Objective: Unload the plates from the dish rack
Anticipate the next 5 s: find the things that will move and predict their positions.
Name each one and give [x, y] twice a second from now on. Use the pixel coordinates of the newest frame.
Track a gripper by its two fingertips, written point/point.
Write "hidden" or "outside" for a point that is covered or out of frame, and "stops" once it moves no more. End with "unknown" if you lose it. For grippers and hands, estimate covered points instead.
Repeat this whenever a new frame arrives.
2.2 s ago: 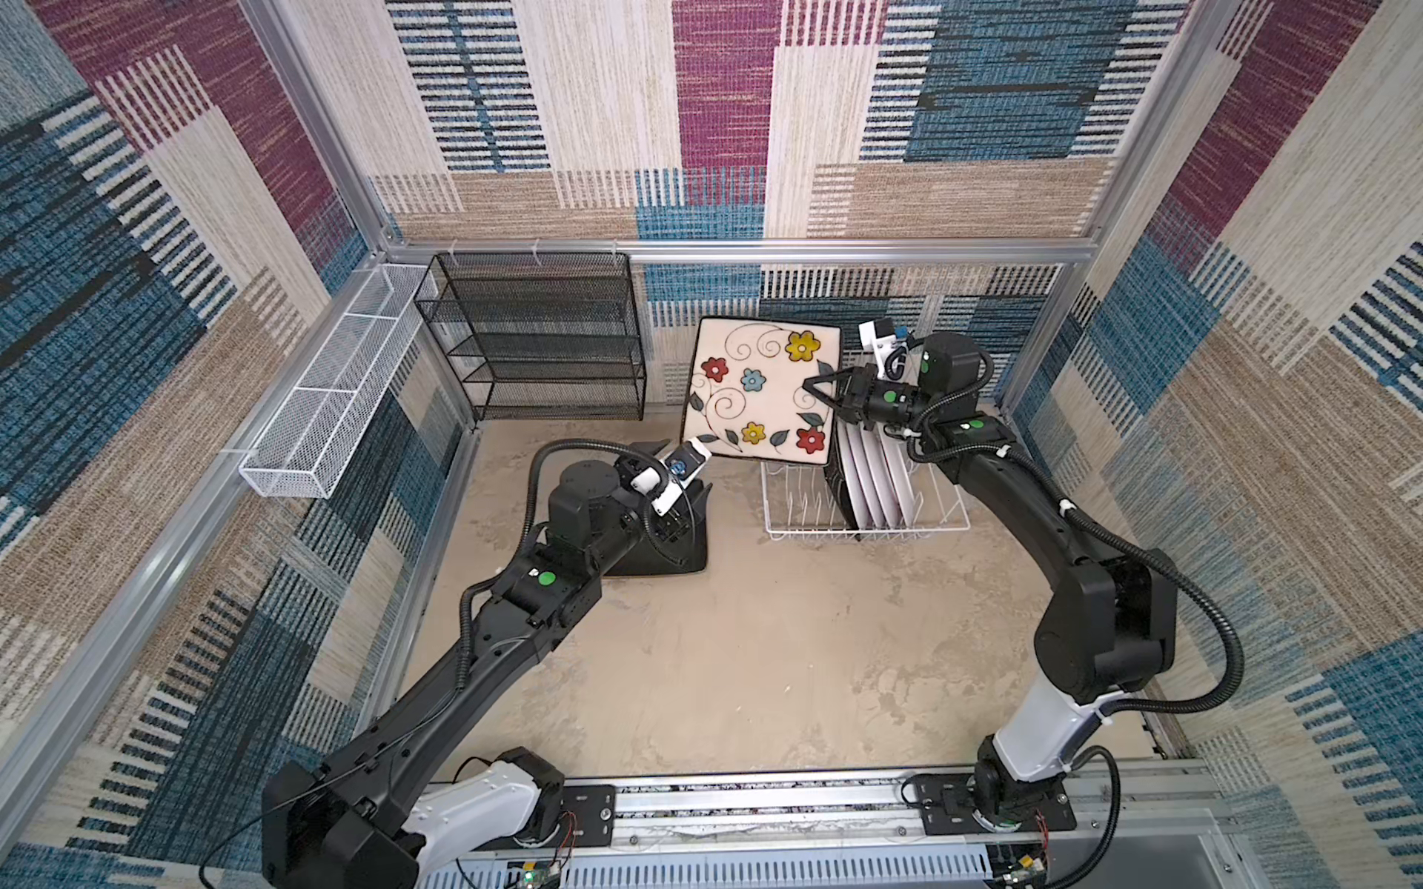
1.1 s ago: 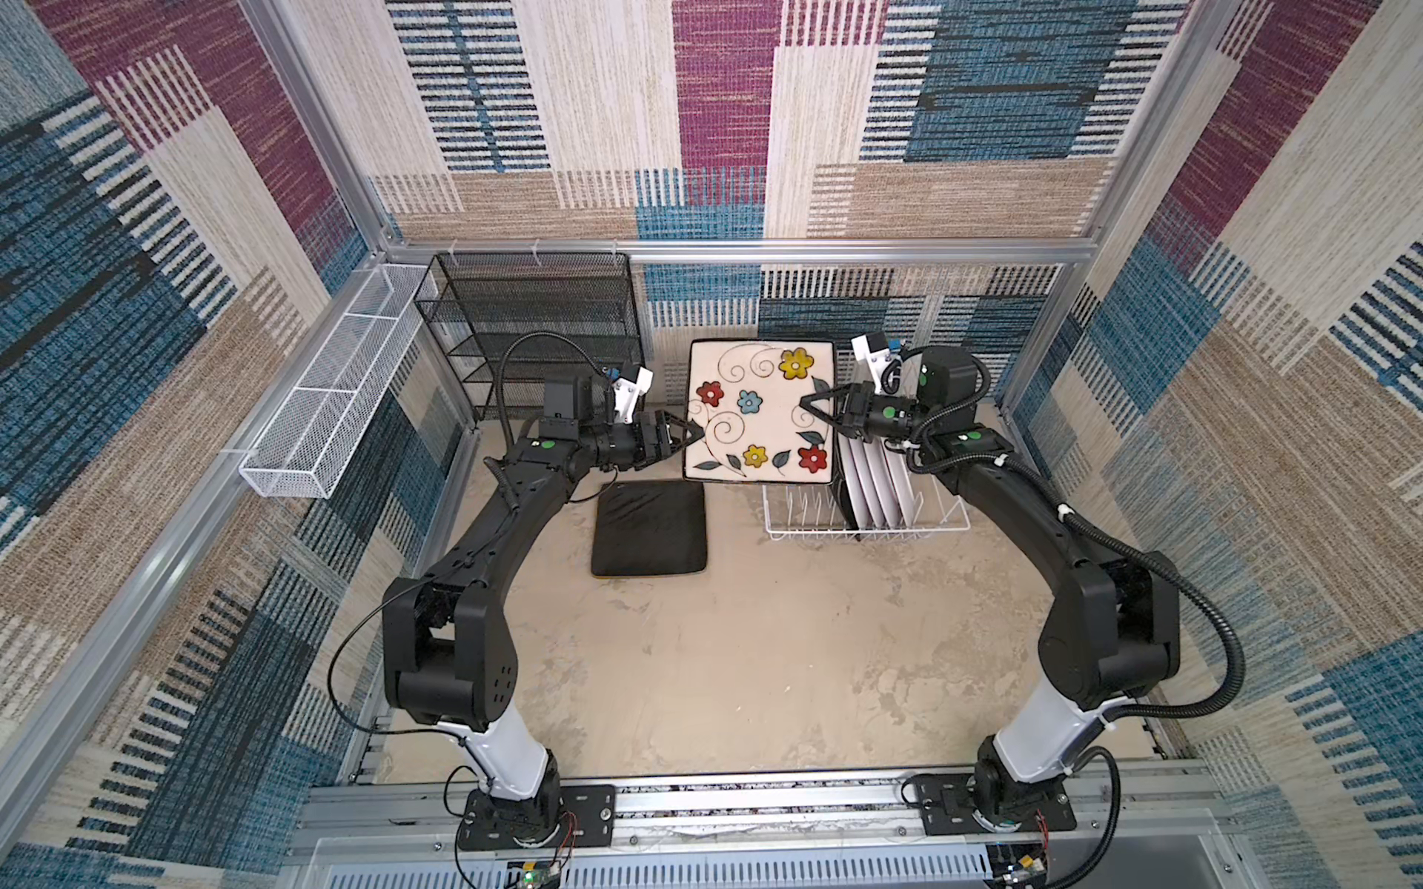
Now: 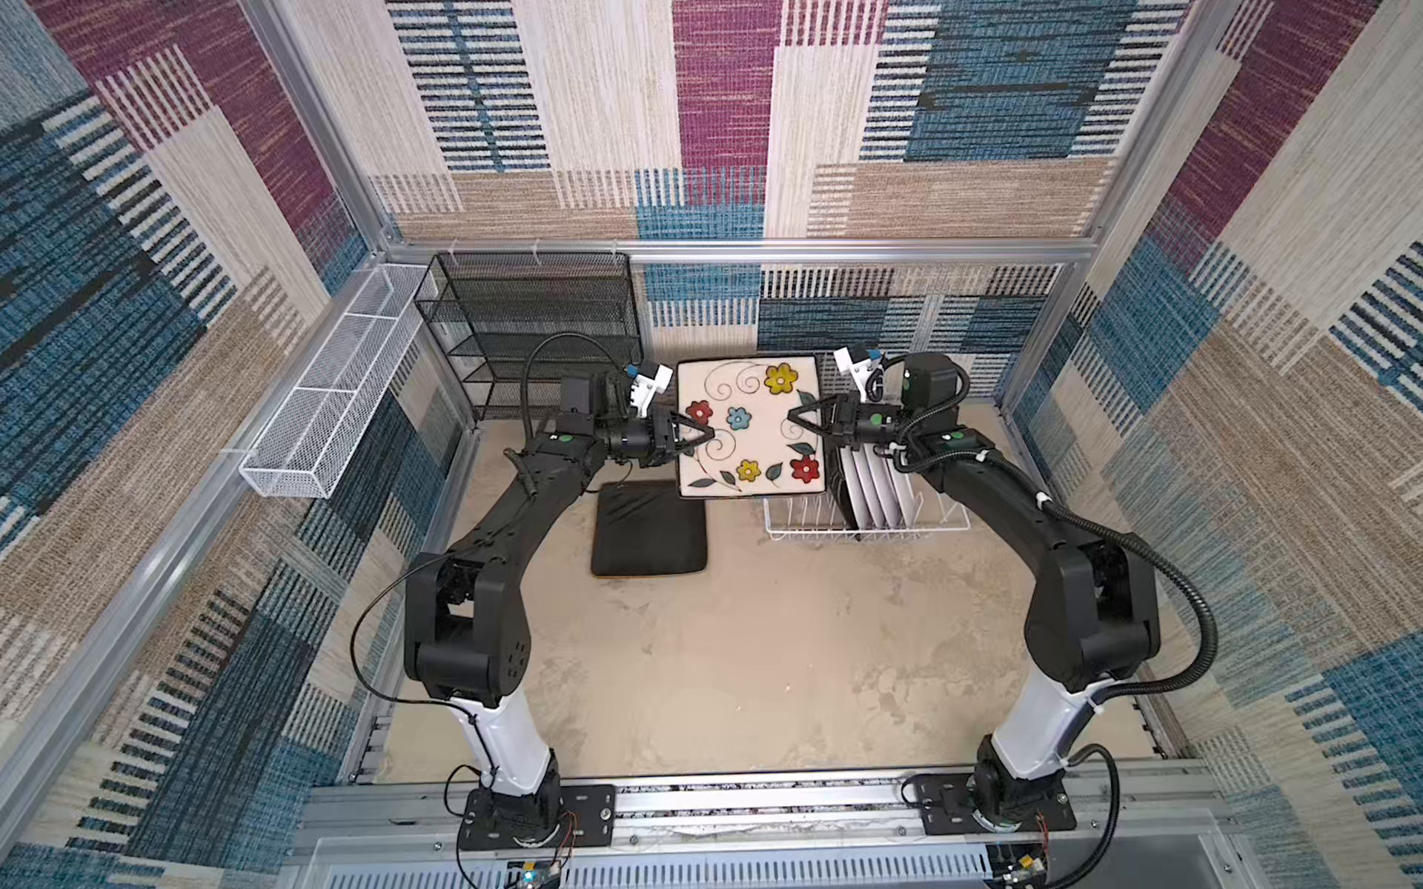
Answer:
square floral plate: [751, 427] [754, 427] [750, 425] [734, 421] [700, 432] [666, 463] [652, 489] [653, 500] [653, 508] [650, 512] [649, 519]
robot's left gripper: [710, 437]/[714, 434] [713, 438]/[714, 437] [709, 433]/[710, 431] [696, 430]/[697, 428] [661, 435]/[664, 434] [622, 465]/[626, 463] [616, 488]/[619, 486] [615, 501]/[618, 499] [620, 510]/[622, 508] [616, 513]/[618, 511] [608, 526]/[615, 520]
robot's right gripper: [790, 414]/[791, 416] [790, 413]/[791, 415] [790, 400]/[797, 408] [812, 385]/[840, 386] [818, 434]/[859, 415] [801, 462]/[843, 429] [797, 467]/[838, 432] stops

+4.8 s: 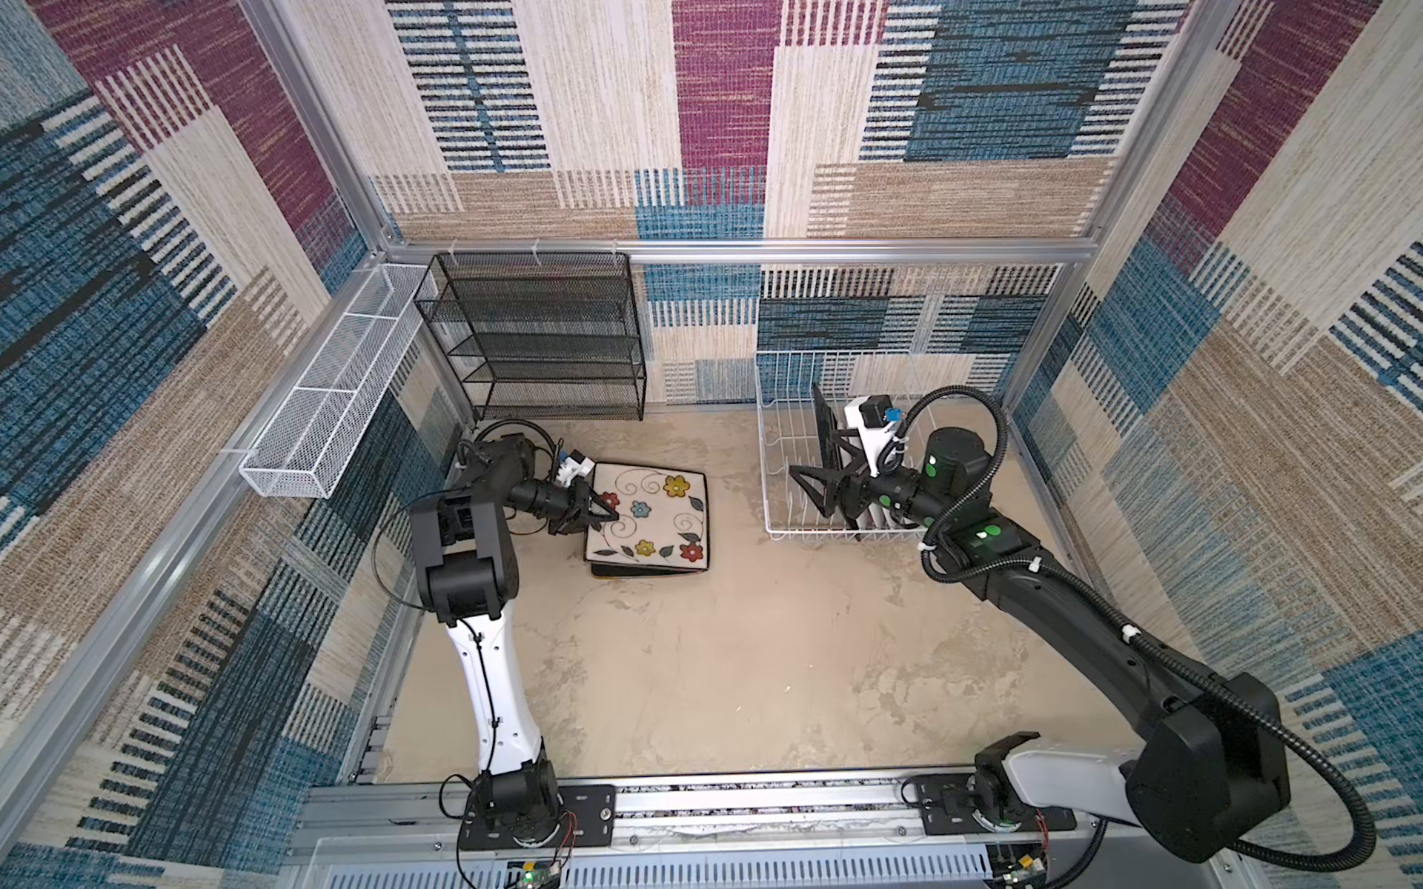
robot's left gripper: [613, 522]/[618, 518] [603, 531]/[612, 523] [596, 531]/[609, 520] [582, 505]/[600, 494] [606, 440]/[626, 431] [677, 429]/[702, 425] [758, 447]/[785, 444] [811, 458]/[838, 455] [823, 462]/[841, 458] stops
robot's right gripper: [791, 469]/[830, 436] [792, 468]/[831, 435] [793, 468]/[832, 435] [800, 456]/[844, 427] [810, 442]/[859, 421] [822, 458]/[873, 442] [848, 481]/[901, 473] [872, 481]/[925, 480] stops

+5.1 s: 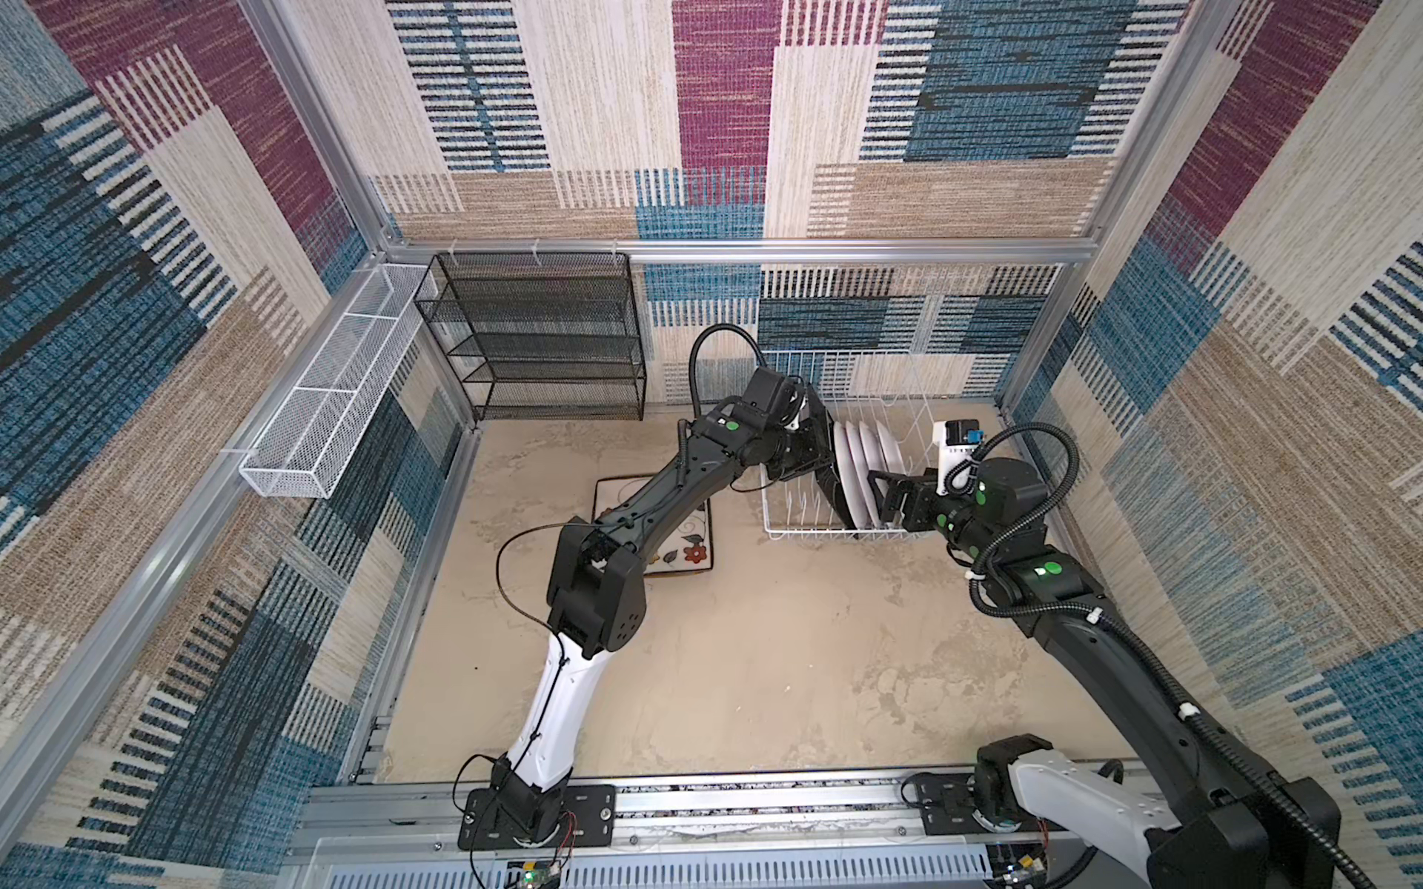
square floral plate: [827, 458] [825, 456] [822, 450] [811, 447] [806, 446] [798, 440] [789, 438] [783, 420] [776, 403] [766, 403] [754, 415]
robot's left gripper: [828, 459]/[832, 457] [826, 453]/[830, 451] [822, 443]/[827, 442] [806, 438]/[809, 437] [799, 435]/[802, 434] [789, 422]/[793, 421] [781, 420]/[785, 419] [777, 399]/[780, 399] [767, 391]/[771, 392] [739, 409]/[742, 411] [723, 441]/[726, 445]
robot's right gripper: [871, 474]/[925, 473] [870, 472]/[924, 470] [871, 470]/[924, 468] [868, 468]/[921, 466] [867, 466]/[919, 464] [860, 462]/[911, 460] [858, 458]/[907, 457] [856, 452]/[904, 453] [853, 441]/[895, 447] [849, 425]/[880, 442] [842, 392]/[862, 413]

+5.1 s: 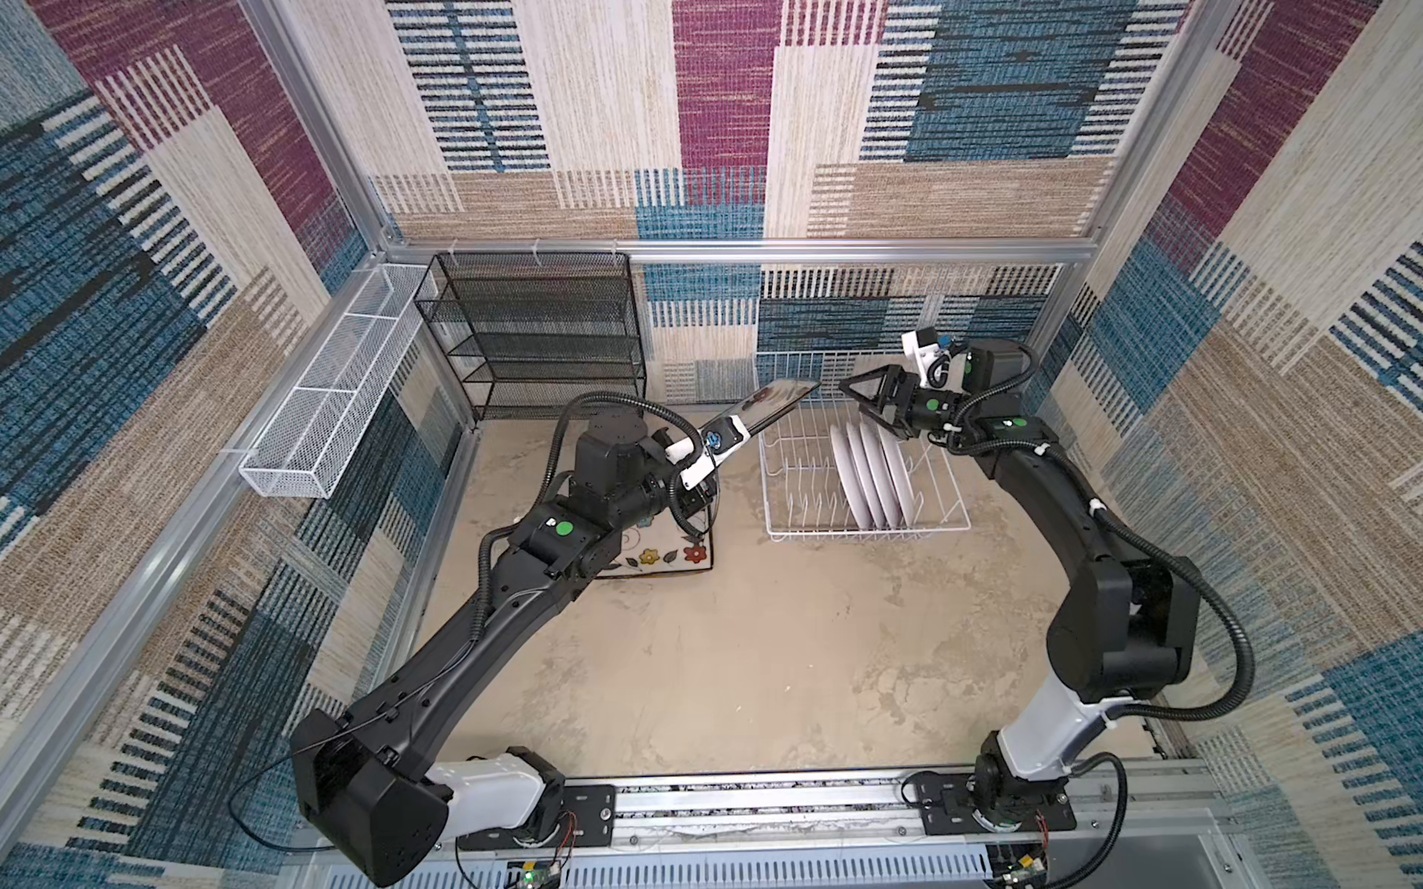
square floral plate: [751, 418] [754, 428] [765, 442] [767, 444] [769, 447] [765, 424] [774, 393] [778, 394] [776, 400] [774, 406] [771, 412]
robot's left gripper: [724, 445]/[727, 449] [738, 470]/[739, 474] [748, 480]/[748, 484] [750, 491]/[750, 494] [750, 488]/[750, 492] [741, 447]/[751, 493] [706, 441]/[737, 490] [650, 406]/[696, 421] [685, 426]/[712, 411] [716, 432]/[727, 417] [725, 429]/[730, 423]
robot's right gripper: [841, 384]/[859, 406] [821, 391]/[832, 414] [807, 421]/[814, 437] [804, 450]/[807, 458] [808, 453]/[809, 454] [809, 424]/[810, 427] [817, 393]/[818, 395] [820, 400]/[821, 402] [819, 404]/[820, 407] [814, 409]/[815, 412] [810, 414]/[811, 416]

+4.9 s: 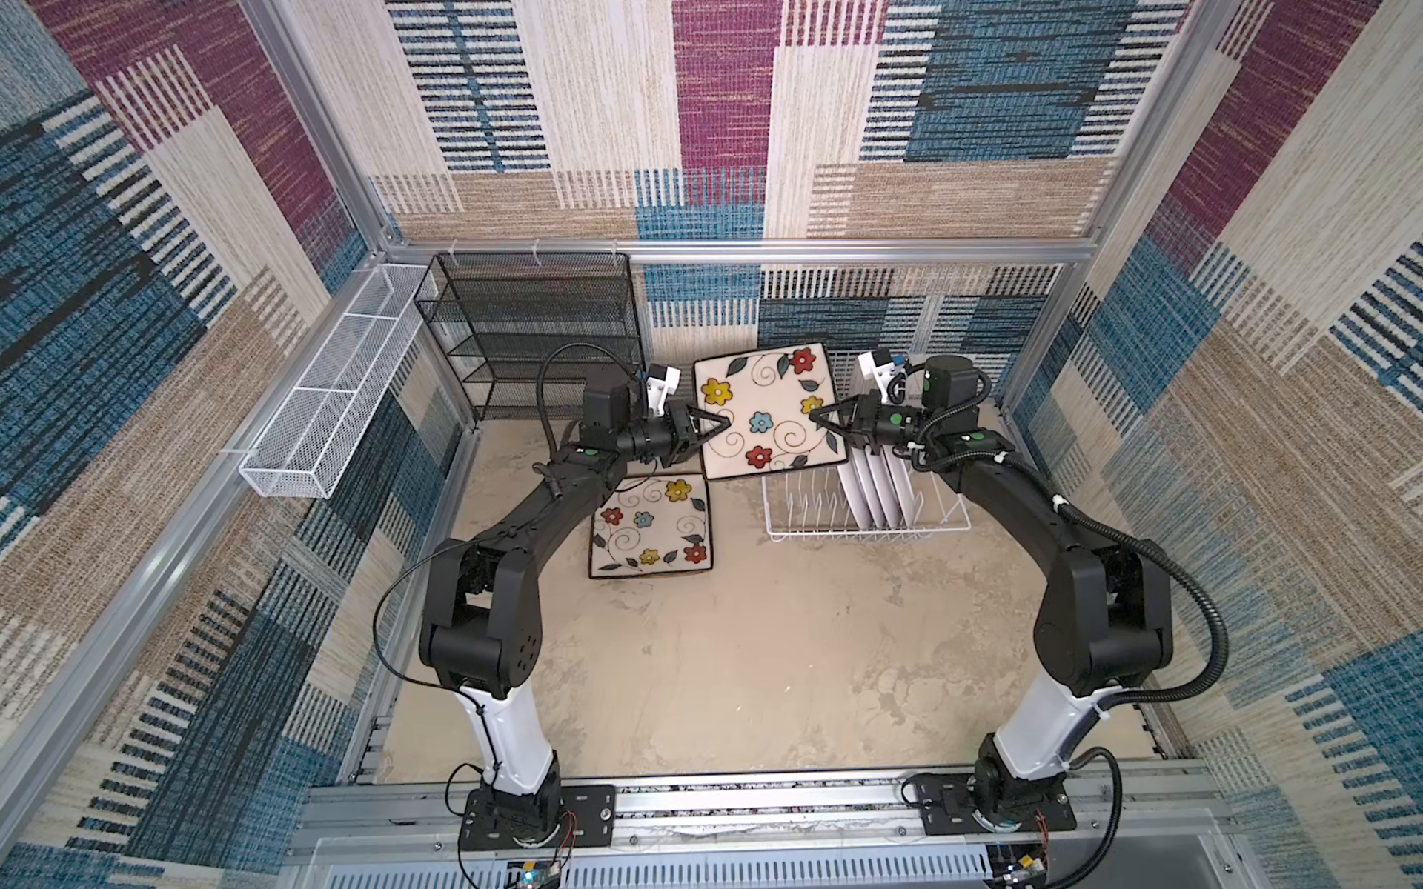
square floral plate: [772, 411] [769, 413] [769, 413] [758, 407] [726, 416] [680, 443] [658, 469] [645, 500] [647, 507] stops
robot's left gripper: [725, 430]/[730, 423] [726, 430]/[729, 426] [726, 427]/[728, 424] [713, 418]/[715, 415] [684, 422]/[688, 420] [637, 446]/[641, 443] [617, 471]/[621, 469] [607, 502]/[611, 499] [612, 512]/[615, 509] stops
robot's right gripper: [811, 413]/[812, 416] [809, 415]/[810, 418] [807, 408]/[812, 419] [816, 385]/[829, 399] [838, 387]/[872, 389] [816, 433]/[858, 415] [787, 467]/[830, 435] [782, 468]/[825, 436] stops

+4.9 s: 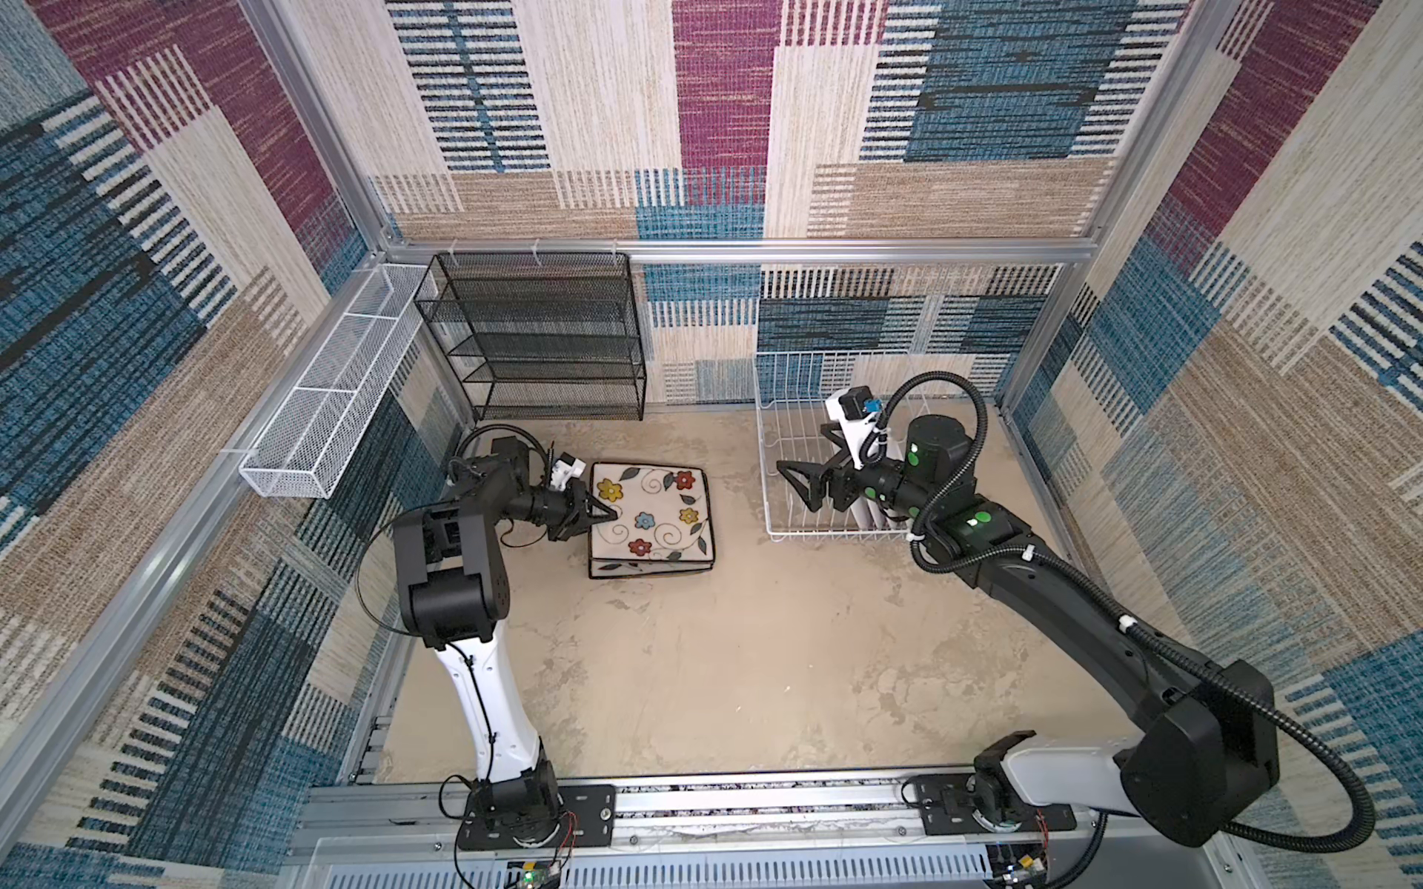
robot's left gripper: [613, 521]/[615, 518] [596, 532]/[605, 524] [590, 533]/[605, 521] [569, 500]/[592, 486] [616, 448]/[643, 439] [721, 452]/[747, 444] [798, 466]/[823, 458] [822, 474]/[841, 469] [826, 474]/[842, 469] [823, 470]/[841, 465] [837, 474]/[850, 470]
robot's right gripper: [778, 464]/[820, 430] [775, 463]/[815, 429] [777, 460]/[819, 427] [798, 449]/[849, 423] [832, 468]/[889, 449] [870, 477]/[928, 469] [874, 493]/[930, 487] [879, 488]/[936, 482] stops

